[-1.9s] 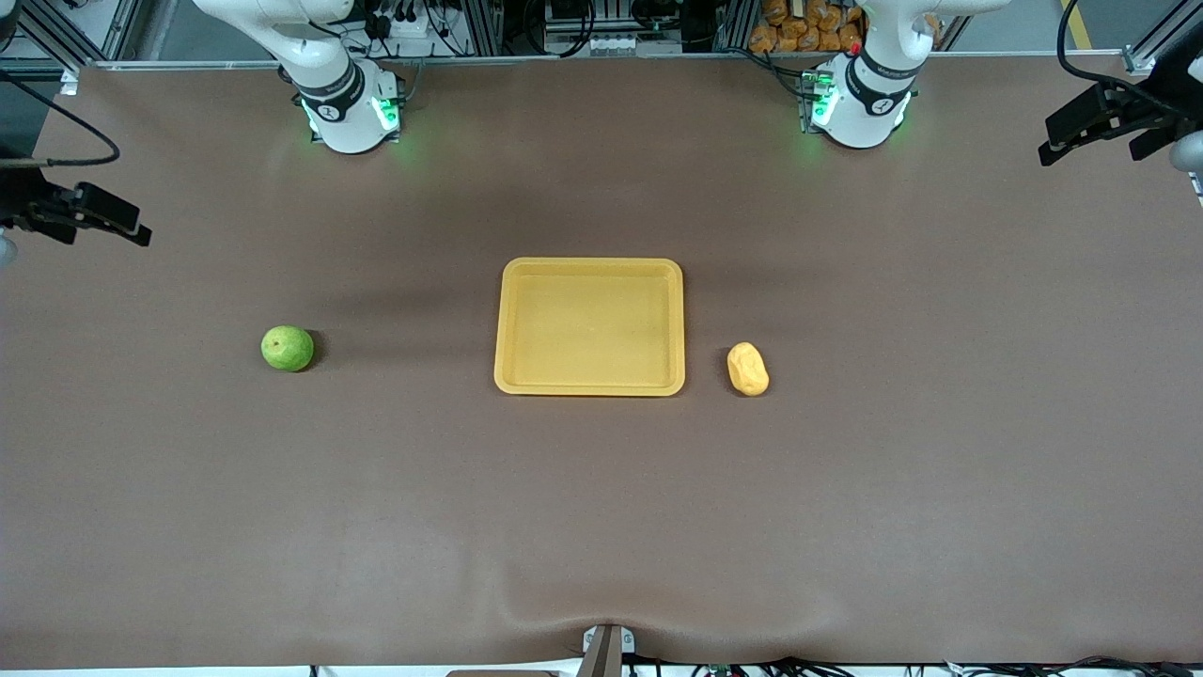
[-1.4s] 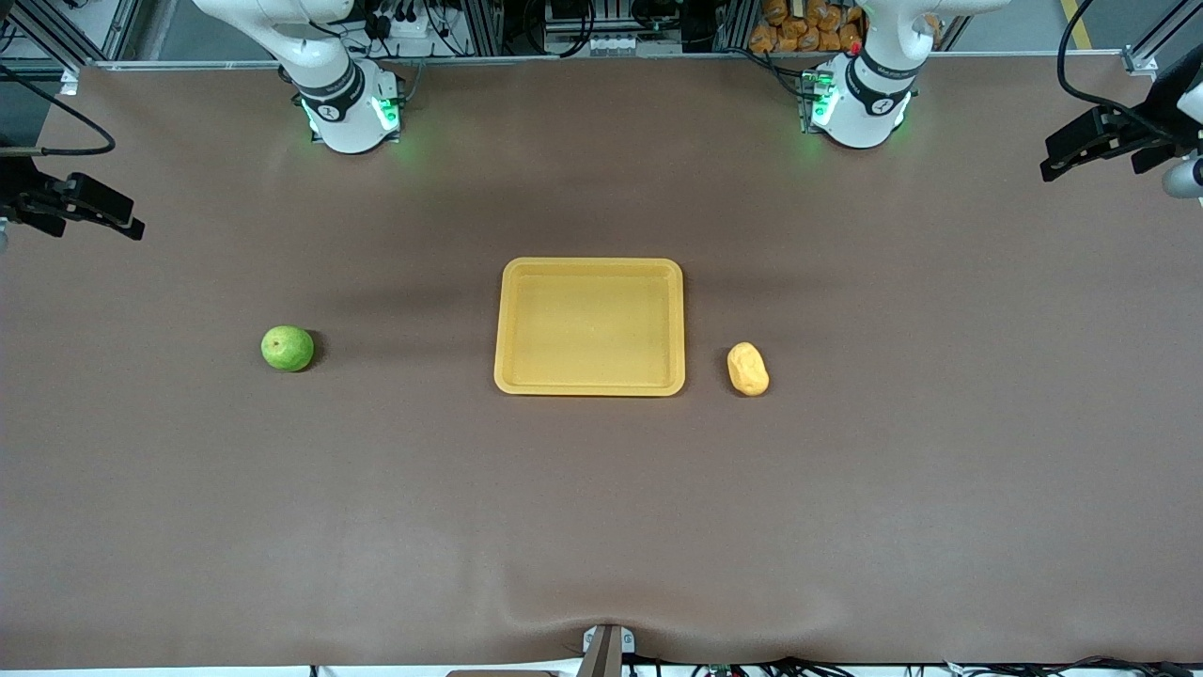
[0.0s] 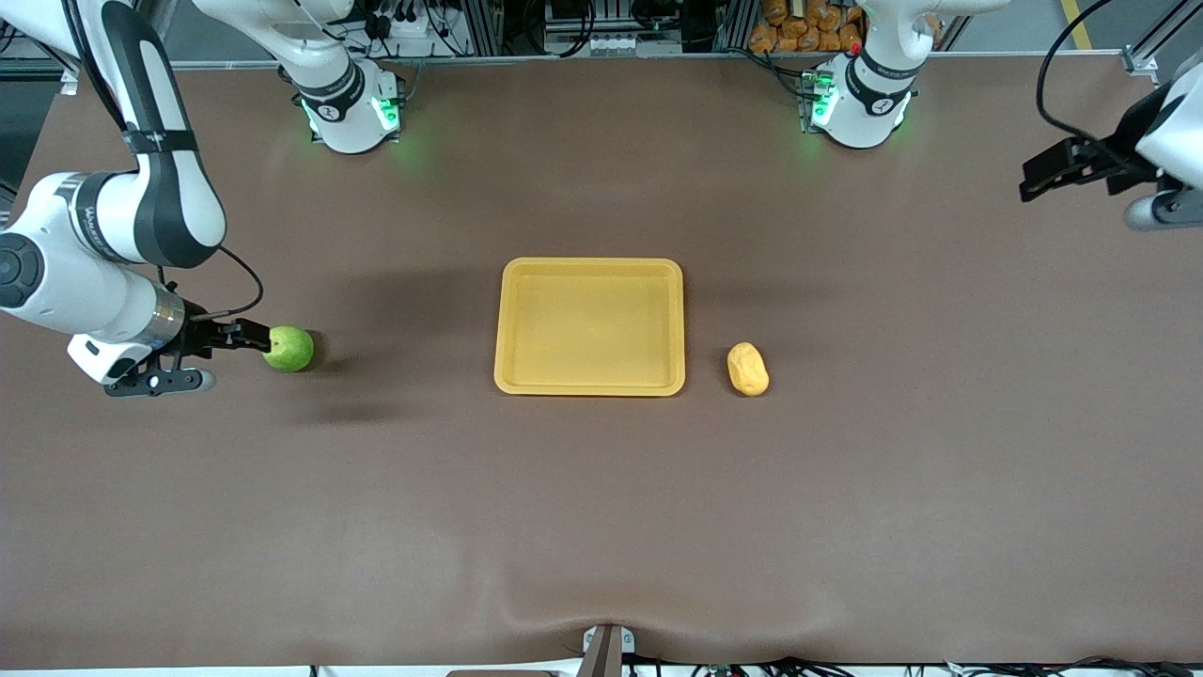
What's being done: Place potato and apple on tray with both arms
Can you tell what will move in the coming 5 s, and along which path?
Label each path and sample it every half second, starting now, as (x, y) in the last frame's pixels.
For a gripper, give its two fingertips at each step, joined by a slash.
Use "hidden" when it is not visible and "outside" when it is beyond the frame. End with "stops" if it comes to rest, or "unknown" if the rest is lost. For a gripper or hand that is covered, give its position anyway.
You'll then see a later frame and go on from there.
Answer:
robot's left gripper: (1031, 200)/(1113, 191) (973, 241)/(1046, 237) (877, 280)/(942, 277) (814, 329)/(871, 320) (782, 360)/(833, 347) (758, 385)/(804, 370) (748, 391)/(791, 374) (734, 384)/(777, 368) (735, 384)/(773, 370) (736, 382)/(762, 373) (723, 383)/(749, 375)
robot's right gripper: (210, 352)/(265, 347) (228, 355)/(280, 349) (237, 351)/(288, 344) (242, 346)/(292, 340) (248, 346)/(297, 340) (251, 345)/(299, 340) (253, 349)/(300, 345) (258, 355)/(300, 351) (255, 358)/(297, 355) (248, 348)/(292, 346) (271, 334)/(312, 335)

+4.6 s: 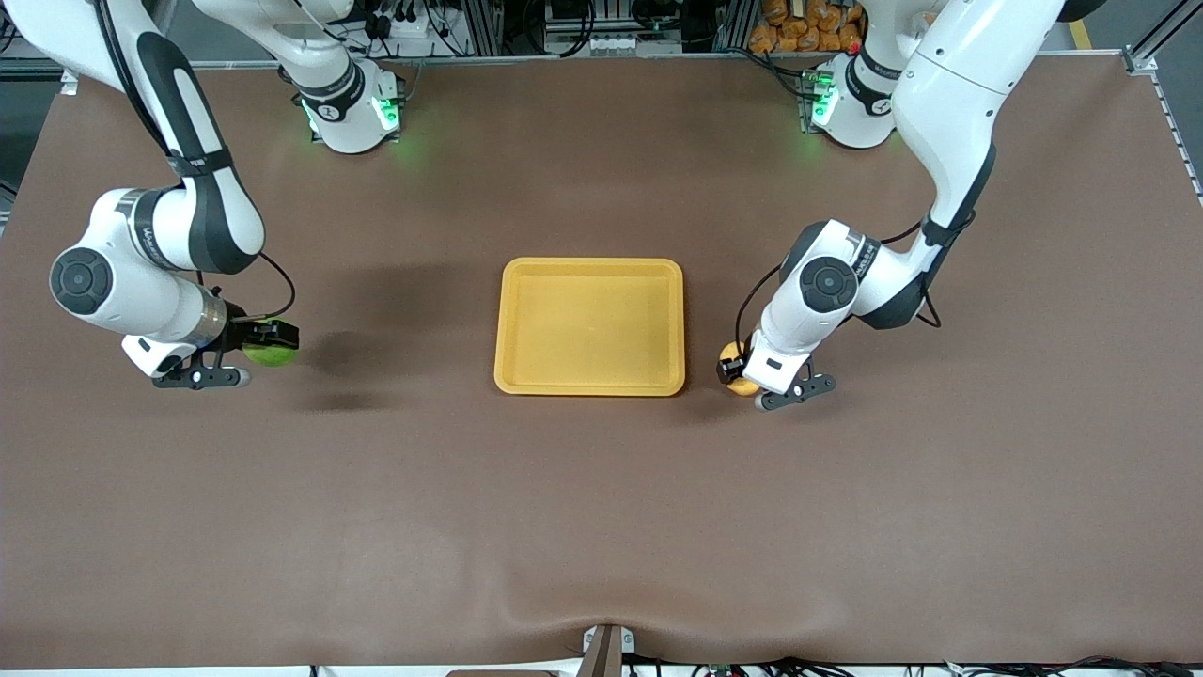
green apple: (271, 342) (297, 329) (339, 312) (404, 296) (479, 295) (530, 304) (540, 313) (537, 317) stops
yellow potato: (741, 369) (730, 367) (716, 368) (688, 362) (657, 351) (643, 346) hidden hidden hidden hidden hidden
robot's left gripper: (733, 382)/(759, 373) (720, 382)/(747, 375) (709, 380)/(737, 372) (682, 378)/(711, 369) (647, 363)/(675, 354) (631, 358)/(659, 349) (635, 353)/(664, 346) (640, 343)/(669, 338) (638, 330)/(666, 326) (643, 331)/(671, 329) (635, 334)/(681, 330)
robot's right gripper: (249, 345)/(293, 344) (277, 330)/(318, 332) (324, 309)/(361, 318) (387, 286)/(422, 304) (456, 291)/(493, 306) (524, 302)/(563, 305) (517, 311)/(558, 309) (509, 313)/(555, 310) (471, 309)/(517, 312) (373, 320)/(419, 324) (264, 290)/(316, 295)

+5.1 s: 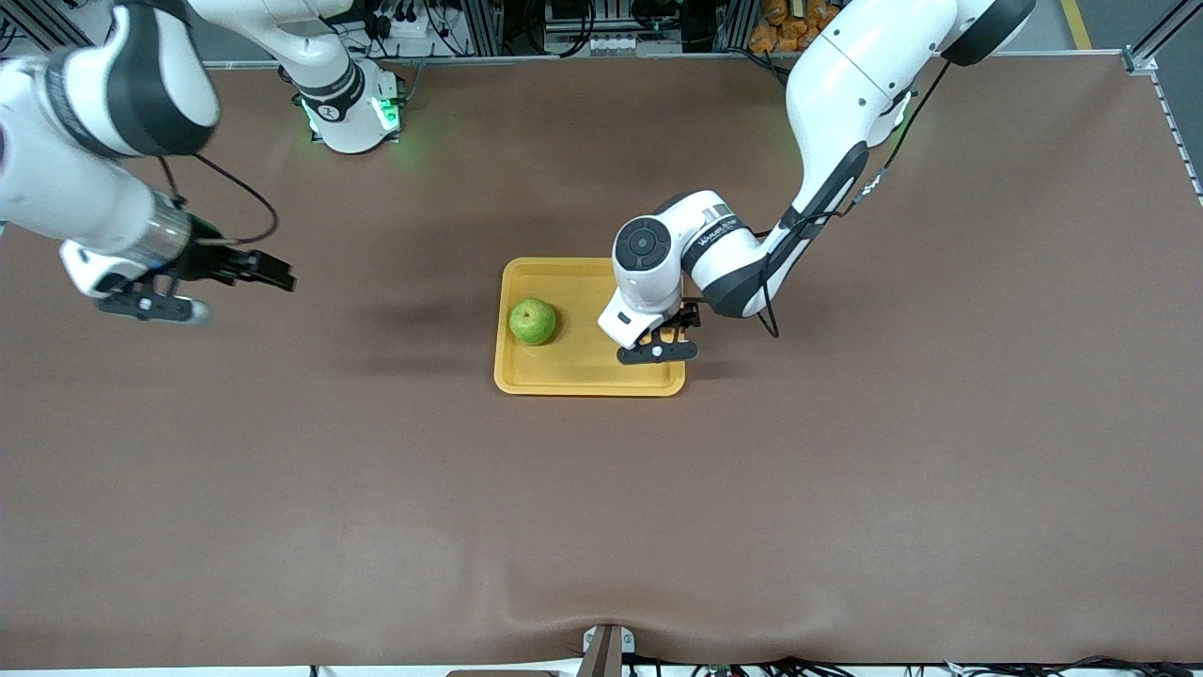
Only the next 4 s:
robot's left gripper: (634, 335)/(682, 331) (659, 340)/(713, 332) (762, 334)/(826, 320) (852, 304)/(923, 282) (911, 281)/(987, 260) (969, 272)/(1050, 254) (1006, 245)/(1089, 233) (1003, 205)/(1086, 194) (1002, 201)/(1083, 190)
robot's right gripper: (236, 280)/(290, 285) (125, 247)/(190, 252) (81, 208)/(152, 214) (69, 206)/(142, 212) (51, 220)/(125, 226) (65, 225)/(135, 230) (68, 231)/(138, 236) (52, 230)/(125, 236) (52, 230)/(125, 236)

